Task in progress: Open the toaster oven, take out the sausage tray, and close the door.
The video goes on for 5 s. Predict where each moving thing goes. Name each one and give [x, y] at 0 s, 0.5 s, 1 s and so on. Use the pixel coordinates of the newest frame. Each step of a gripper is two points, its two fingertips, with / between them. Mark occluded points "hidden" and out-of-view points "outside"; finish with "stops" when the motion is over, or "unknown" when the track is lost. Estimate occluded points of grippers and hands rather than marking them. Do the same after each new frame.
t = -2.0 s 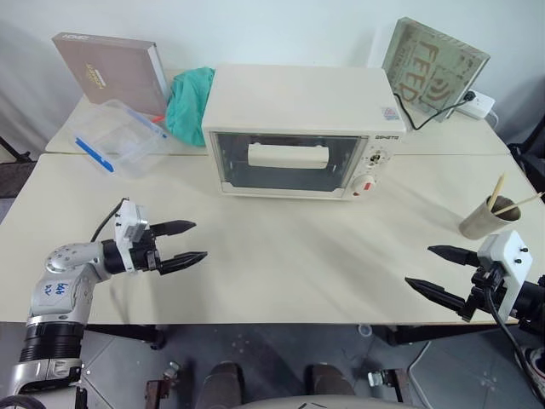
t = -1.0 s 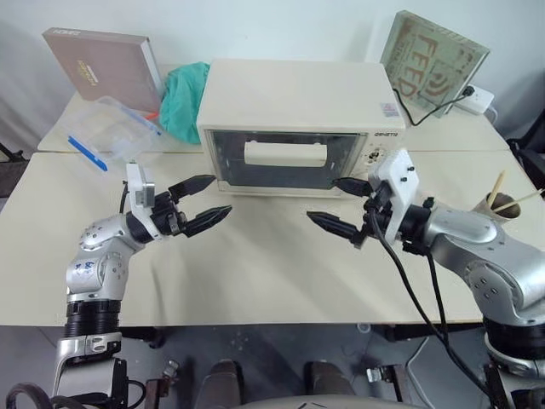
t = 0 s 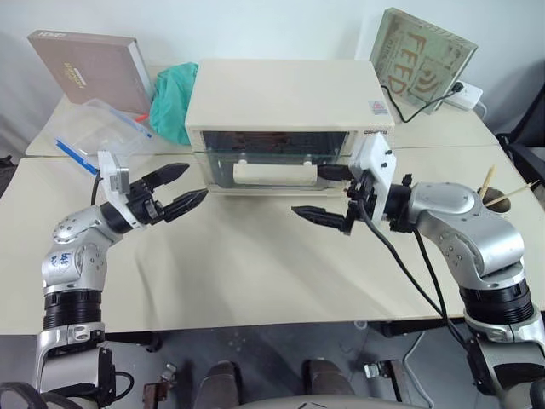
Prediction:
white toaster oven: [288, 125] [288, 125] [289, 125] [289, 125] [282, 125] [273, 126] [273, 127] [283, 127] [294, 128] stops
glass oven door with white handle: [273, 172] [273, 181] [274, 172] [275, 162] [269, 168] [264, 181] [268, 194] [277, 202] [283, 211] [282, 228] [282, 232]
metal baking tray: [272, 141] [272, 141] [272, 141] [273, 141] [267, 141] [261, 144] [262, 146] [271, 145] [280, 145] stops
left gripper: [190, 165]/[209, 191] [182, 153]/[190, 164] [182, 156]/[188, 164] [182, 159]/[185, 163] [175, 158]/[177, 161] [197, 162]/[200, 165] [225, 179]/[227, 182] [233, 190]/[235, 193] [239, 201]/[240, 204] [243, 227]/[244, 231] [241, 230]/[241, 233]
right gripper: [310, 170]/[291, 208] [309, 185]/[288, 223] [312, 172]/[292, 210] [315, 159]/[297, 197] [309, 162]/[292, 204] [303, 176]/[288, 221] [302, 234]/[293, 277] [337, 261]/[329, 301] [388, 260]/[376, 299] [401, 198]/[382, 237] [340, 182]/[320, 215]

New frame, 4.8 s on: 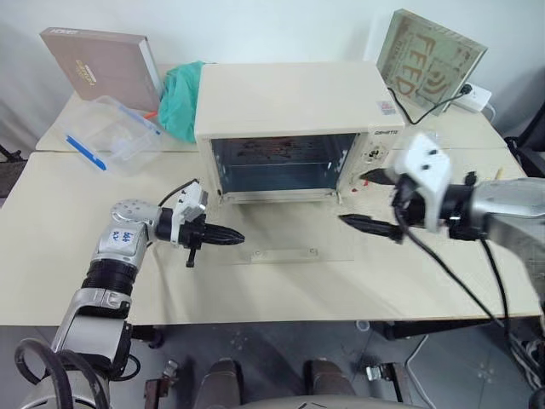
white toaster oven: [297, 128] [292, 127] [280, 127] [268, 127] [263, 127] [262, 127] [261, 127] [263, 127] [278, 128] [285, 128] [288, 128]
glass oven door with white handle: [284, 232] [279, 233] [272, 233] [266, 234] [262, 234] [261, 234] [261, 234] [263, 234] [271, 234] [275, 233] [277, 233]
metal baking tray: [284, 145] [278, 145] [268, 145] [258, 147] [254, 147] [253, 148] [253, 150] [253, 160] [264, 172] [273, 187] [279, 201]
red sausage: hidden hidden hidden hidden hidden hidden hidden [224, 147] [236, 157] [243, 172] [244, 187]
red sausage: hidden hidden hidden hidden hidden hidden hidden [266, 143] [280, 154] [287, 168] [289, 181]
left gripper: [244, 238]/[244, 240] [236, 219]/[237, 222] [214, 206]/[215, 209] [193, 199]/[201, 209] [177, 195]/[193, 213] [175, 194]/[193, 214] [179, 192]/[197, 211] [179, 186]/[195, 204] [183, 186]/[198, 199] [190, 189]/[203, 201] [197, 193]/[208, 204]
right gripper: [359, 176]/[337, 216] [313, 189]/[294, 213] [285, 170]/[275, 187] [266, 157]/[260, 173] [258, 150]/[254, 167] [259, 152]/[256, 162] [261, 159]/[260, 163] [265, 172]/[264, 175] [279, 186]/[278, 188] [288, 200]/[287, 203] [292, 214]/[292, 217]

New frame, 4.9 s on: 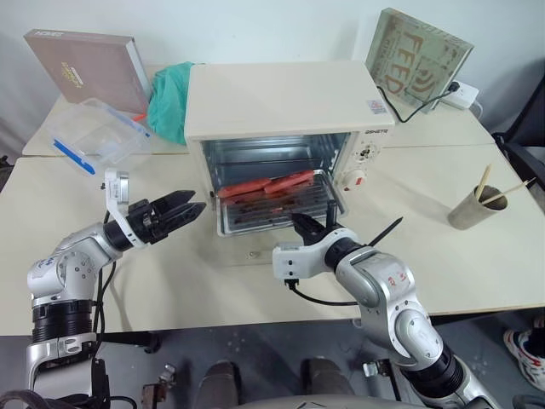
metal baking tray: [278, 201] [279, 203] [281, 204] [286, 208] [287, 212] [284, 218] [282, 220] [281, 224] [279, 230] [267, 236] [234, 244]
red sausage: [244, 187] [243, 186] [243, 186] [246, 190] [247, 192] [243, 198] [240, 200] [240, 206] [241, 212] [231, 219] [199, 229]
red sausage: [289, 181] [289, 181] [291, 181] [295, 184] [297, 188] [294, 192] [292, 193] [292, 200] [293, 208] [285, 220] [263, 236]
left gripper: [196, 192]/[207, 204] [200, 196]/[210, 206] [208, 203]/[216, 210] [228, 215]/[230, 219] [234, 213]/[234, 216] [240, 214]/[240, 216] [245, 225]/[245, 227] [244, 232]/[244, 234] [241, 237]/[241, 240] [231, 243]/[231, 246] [201, 253]/[201, 256]
right gripper: [292, 214]/[291, 216] [293, 217]/[293, 219] [296, 219]/[295, 222] [300, 222]/[299, 224] [302, 225]/[301, 227] [301, 231]/[300, 233] [299, 233]/[298, 236] [300, 226]/[298, 246] [302, 217]/[299, 258] [306, 244]/[300, 291] [339, 245]/[330, 289]

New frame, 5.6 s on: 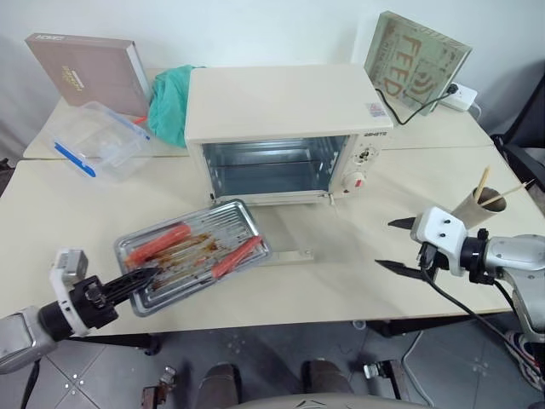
white toaster oven: [287, 130] [289, 130] [288, 131] [289, 131] [287, 131] [286, 131] [290, 130] [290, 128] [290, 127] [293, 126] [313, 129]
glass oven door with white handle: [277, 234] [278, 234] [278, 235] [278, 235] [276, 235] [275, 226] [279, 181] [282, 170] [284, 163] [287, 163] [304, 164]
metal baking tray: [193, 256] [147, 254] [107, 241] [94, 225] [97, 220] [98, 224] [103, 232] [126, 252] [171, 267] [240, 268] [285, 255]
red sausage: [158, 245] [123, 253] [92, 247] [83, 232] [86, 228] [87, 232] [90, 238] [109, 253] [151, 261] [220, 255] [264, 239]
red sausage: [237, 256] [202, 249] [169, 229] [155, 209] [154, 205] [154, 209] [157, 217] [178, 241] [218, 263] [280, 275] [319, 268]
left gripper: [162, 269]/[162, 272] [117, 272]/[118, 275] [85, 264]/[87, 266] [79, 249]/[81, 250] [82, 243]/[84, 245] [83, 246]/[85, 248] [86, 254]/[88, 255] [103, 269]/[104, 272] [142, 279]/[142, 282] [205, 275]/[205, 277] [247, 257]/[247, 260]
right gripper: [387, 224]/[375, 261] [384, 236]/[379, 248] [375, 242]/[374, 245] [354, 234]/[354, 236] [348, 237]/[348, 239] [344, 233]/[344, 236] [332, 197]/[332, 199] [333, 187]/[333, 190] [338, 199]/[338, 202] [354, 230]/[354, 233] [371, 237]/[371, 240]

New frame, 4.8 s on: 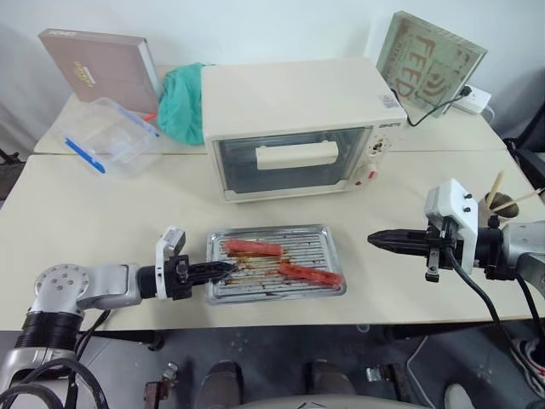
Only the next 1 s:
white toaster oven: [299, 127] [312, 129] [302, 128]
red sausage: [254, 248] [267, 247] [262, 252]
left gripper: [237, 267]/[237, 269] [248, 255]/[247, 258] [216, 242]/[214, 245]

